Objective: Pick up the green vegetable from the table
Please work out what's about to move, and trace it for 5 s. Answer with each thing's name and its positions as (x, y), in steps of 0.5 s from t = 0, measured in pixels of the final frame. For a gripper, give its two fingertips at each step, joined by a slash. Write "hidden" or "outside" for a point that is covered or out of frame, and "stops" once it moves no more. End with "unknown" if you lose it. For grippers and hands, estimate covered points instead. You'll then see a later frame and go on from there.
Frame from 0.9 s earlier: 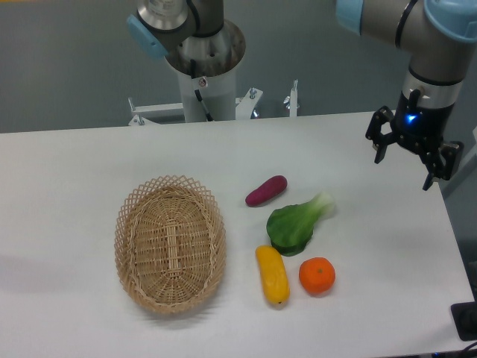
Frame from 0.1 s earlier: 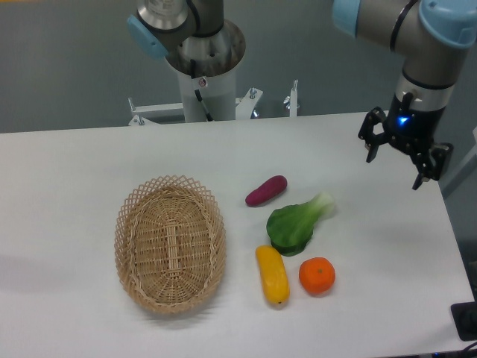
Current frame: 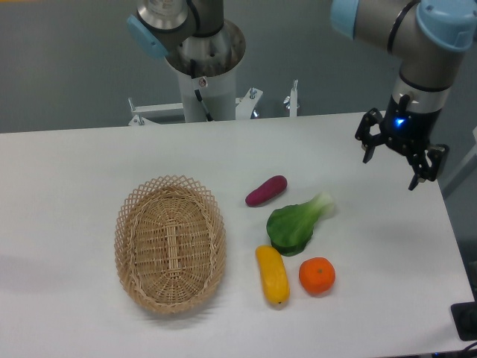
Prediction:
green bok choy: (297, 223) (297, 223) (297, 223) (297, 223) (297, 223) (297, 223) (298, 224) (301, 226) (309, 226) (314, 227) (319, 232)
gripper: (410, 185)/(368, 160) (395, 193)/(354, 172) (362, 200)/(331, 175) (345, 206)/(317, 181) (332, 211)/(306, 185) (332, 212)/(307, 187) (326, 210)/(312, 197) (330, 208)/(319, 198) (344, 203)/(333, 194) (342, 209)/(328, 200) (346, 213)/(329, 205)

